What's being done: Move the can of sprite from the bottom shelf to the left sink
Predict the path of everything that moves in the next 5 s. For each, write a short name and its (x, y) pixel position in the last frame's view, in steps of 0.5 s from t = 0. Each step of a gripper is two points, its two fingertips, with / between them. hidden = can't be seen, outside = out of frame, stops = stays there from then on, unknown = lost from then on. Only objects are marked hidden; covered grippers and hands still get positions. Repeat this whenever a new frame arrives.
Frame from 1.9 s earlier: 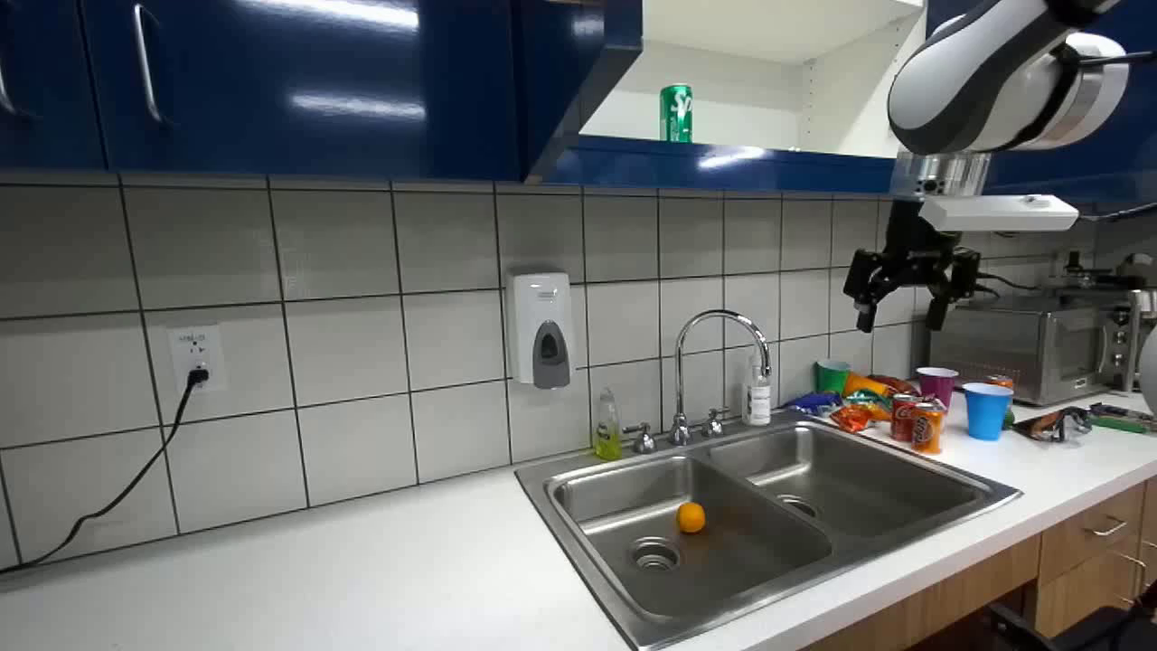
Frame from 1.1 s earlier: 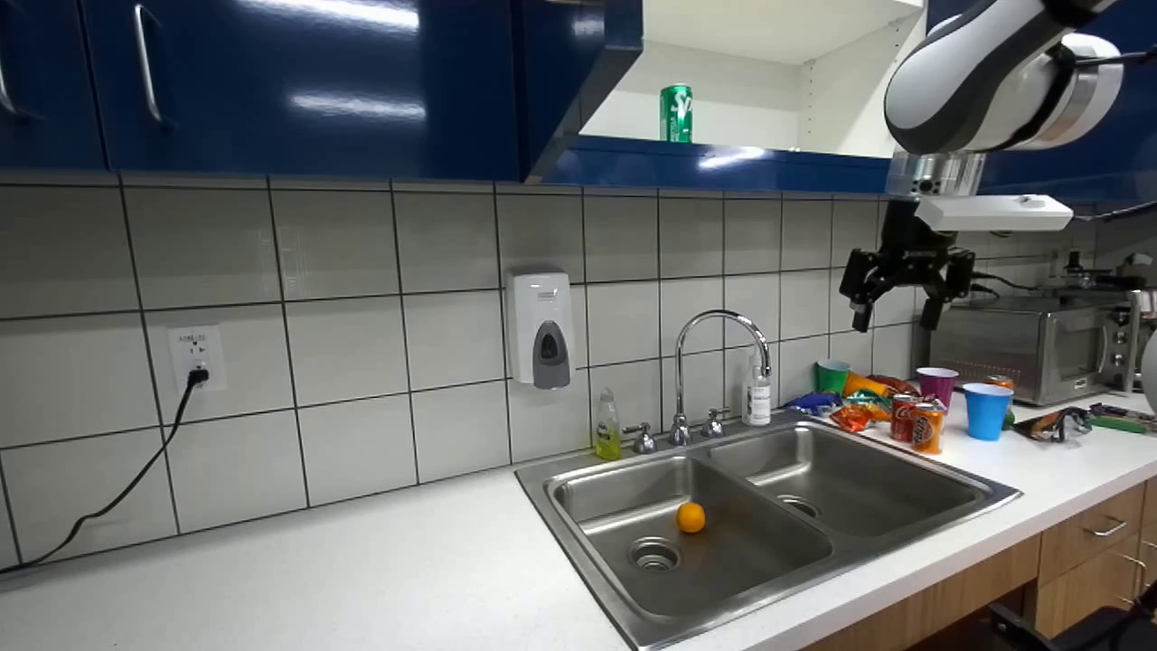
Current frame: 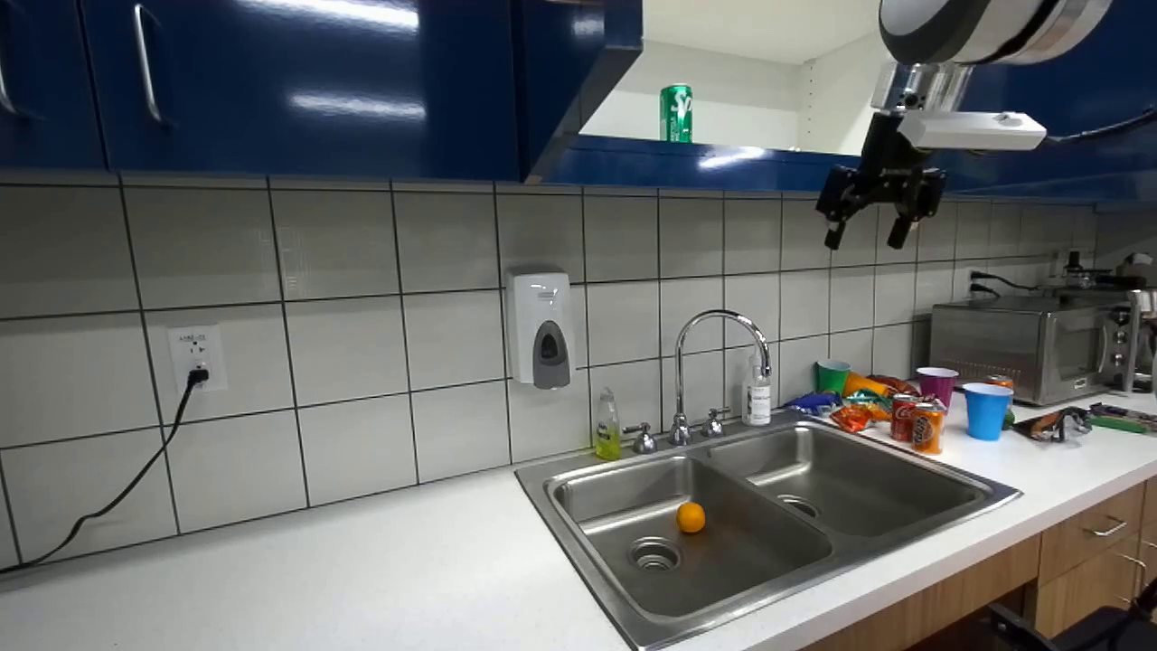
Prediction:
gripper: (891, 246)/(835, 248) (875, 190)/(821, 192) (851, 136)/(798, 136) (824, 102)/(773, 100) (790, 96)/(741, 93) (757, 96)/(711, 95) (737, 97)/(692, 95) (724, 116)/(681, 115) (715, 128)/(672, 127) (706, 119)/(663, 119) (703, 121)/(661, 120)

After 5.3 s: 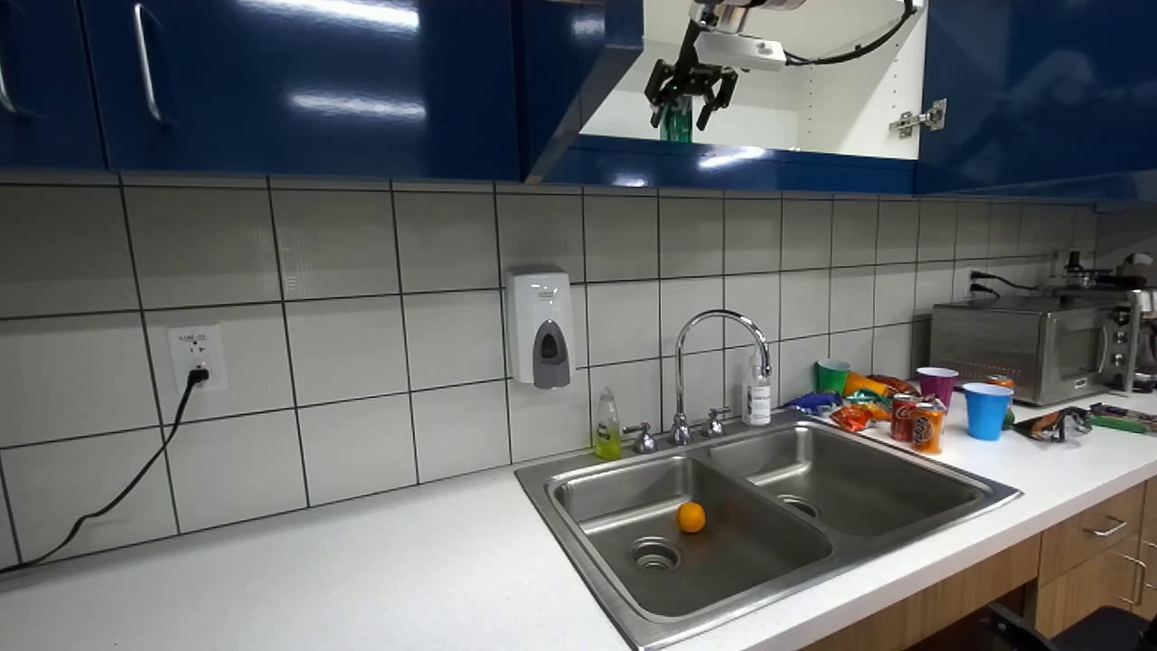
green Sprite can: (676, 116) (676, 116) (679, 111) (682, 105) (685, 99) (699, 88) (712, 77) (738, 91) (766, 129) (792, 185) (800, 236)
gripper: (699, 127)/(657, 127) (691, 130)/(657, 130) (687, 132)/(659, 132) (690, 123)/(663, 123) (694, 110)/(667, 109) (700, 98)/(672, 97) (719, 85)/(689, 84) (745, 100)/(715, 99) (773, 136)/(741, 135) (801, 195)/(767, 194) (807, 243)/(774, 244)

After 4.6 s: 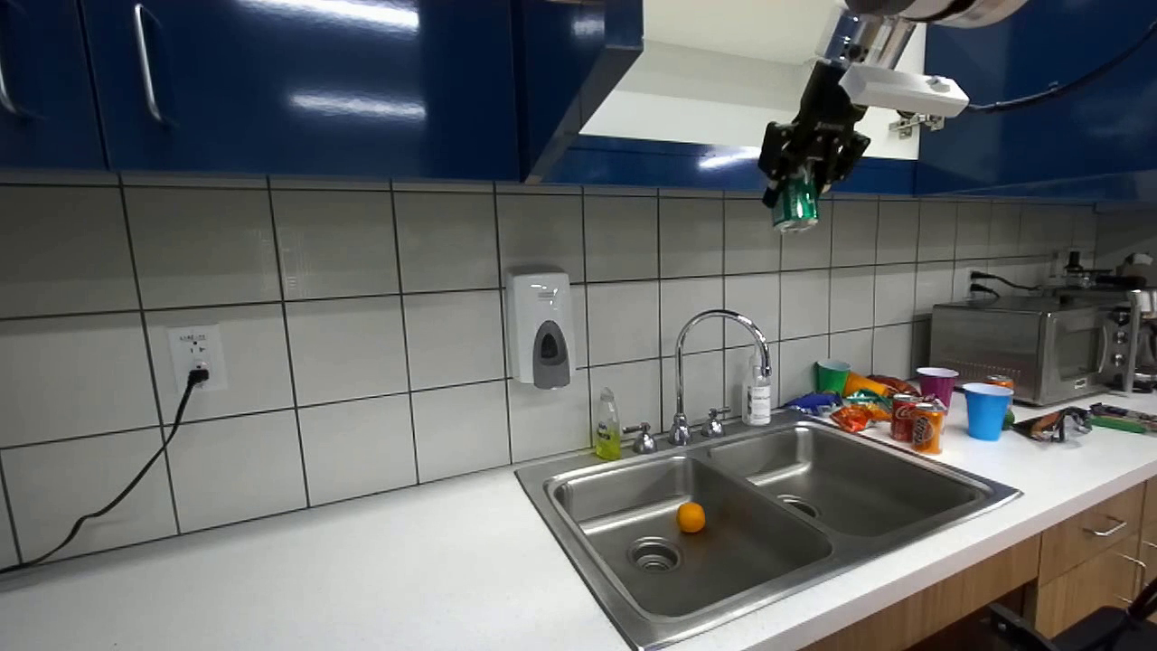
green Sprite can: (797, 197) (800, 245) (799, 295) (784, 345) (766, 398) (756, 433) (751, 461) (752, 481) (746, 487) (735, 495) (730, 511)
gripper: (804, 206)/(770, 206) (807, 252)/(775, 253) (808, 302)/(777, 305) (792, 350)/(762, 354) (773, 397)/(745, 404) (763, 436)/(733, 443) (758, 455)/(729, 464) (761, 486)/(734, 497) (752, 479)/(726, 488) (742, 493)/(717, 502) (737, 506)/(712, 515)

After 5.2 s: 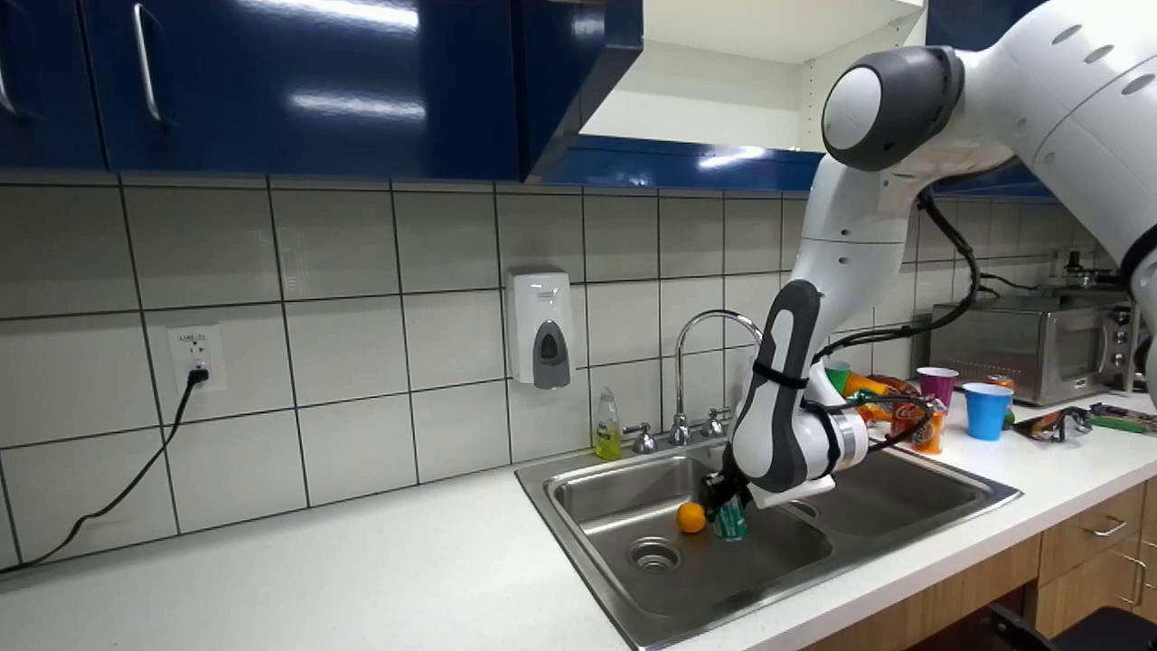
green Sprite can: (729, 515) (725, 529) (725, 533) (725, 533) (722, 537) (718, 540) (706, 544) (694, 548) (687, 552) stops
gripper: (735, 510)/(710, 519) (732, 524)/(708, 534) (730, 530)/(707, 540) (730, 530)/(706, 540) (730, 530)/(706, 540) (726, 536)/(702, 547) (702, 528)/(679, 537) (697, 540)/(674, 550) (694, 544)/(671, 554) (693, 551)/(670, 562) (695, 551)/(667, 563)

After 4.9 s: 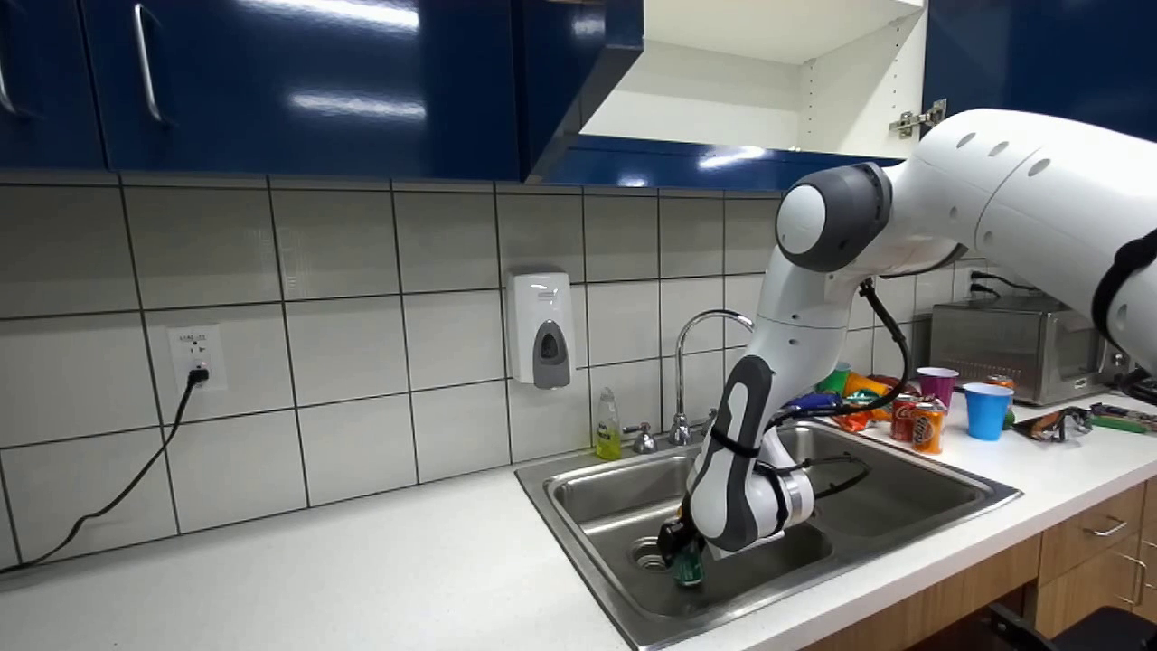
gripper: (693, 551)/(668, 563) (698, 551)/(664, 567) (695, 550)/(660, 567) (703, 550)/(668, 568) (709, 545)/(673, 562) (711, 529)/(675, 546) (710, 518)/(674, 535) (704, 511)/(666, 526) (695, 502)/(654, 515) (692, 492)/(647, 500) (696, 483)/(650, 489)

